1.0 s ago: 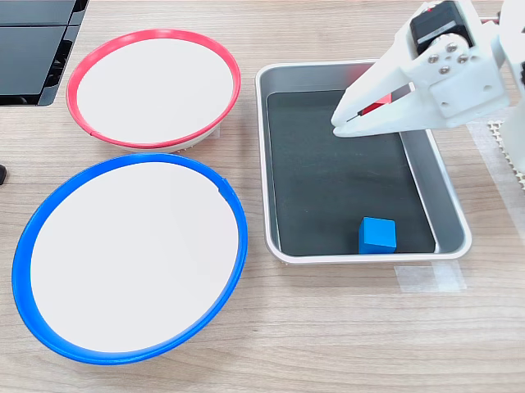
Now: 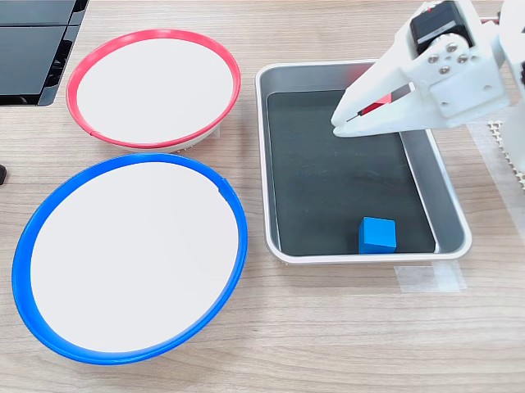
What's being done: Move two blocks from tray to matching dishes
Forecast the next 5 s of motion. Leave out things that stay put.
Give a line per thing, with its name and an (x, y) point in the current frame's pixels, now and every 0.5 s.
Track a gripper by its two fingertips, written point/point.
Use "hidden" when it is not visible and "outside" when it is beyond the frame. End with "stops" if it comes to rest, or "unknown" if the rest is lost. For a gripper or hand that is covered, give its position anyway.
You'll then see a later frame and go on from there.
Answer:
blue cube: (377, 237) (377, 237) (377, 237) (376, 234) (274, 210) (146, 241) (129, 273) stops
red cube: (377, 103) (377, 103) (377, 103) (377, 103) (377, 103) (377, 103) (377, 103) (377, 103) (377, 103) (377, 103) (247, 87)
white robot gripper: (334, 124)/(336, 133) (352, 183)/(391, 188) (357, 220)/(413, 222) (356, 229)/(403, 231) (252, 206)/(296, 211) (165, 200)/(205, 206) (319, 101)/(335, 103) (378, 93)/(402, 80) (367, 100)/(383, 82) (375, 115)/(383, 93) (228, 89)/(266, 84)

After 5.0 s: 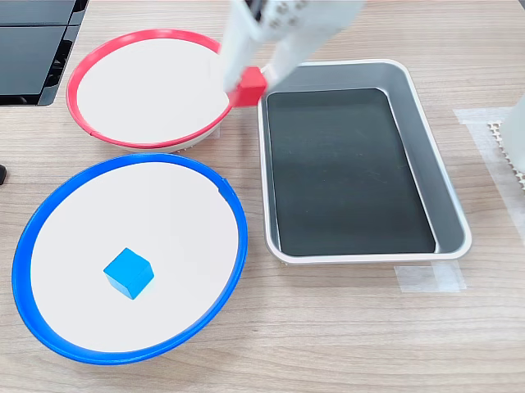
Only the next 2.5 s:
red cube: (247, 87) (143, 92) (149, 97) stops
white robot gripper: (228, 89)/(266, 84) (119, 43)/(195, 50) (250, 91)/(265, 102) (319, 122)/(321, 133) (334, 133)/(336, 143) (335, 134)/(337, 145)

